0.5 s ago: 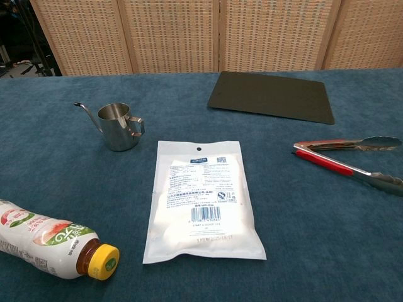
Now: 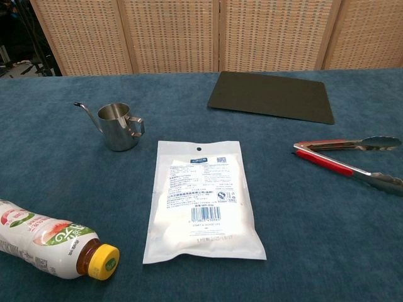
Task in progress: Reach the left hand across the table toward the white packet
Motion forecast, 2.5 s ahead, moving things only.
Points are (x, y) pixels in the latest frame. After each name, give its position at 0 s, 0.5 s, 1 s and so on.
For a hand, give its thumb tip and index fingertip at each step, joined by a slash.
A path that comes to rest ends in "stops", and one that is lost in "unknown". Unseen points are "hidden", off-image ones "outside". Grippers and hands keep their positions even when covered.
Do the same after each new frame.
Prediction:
five-fingered robot hand: outside outside (0, 83)/(35, 77) (57, 102)/(110, 105) (111, 120)/(162, 133) (140, 147)/(183, 166)

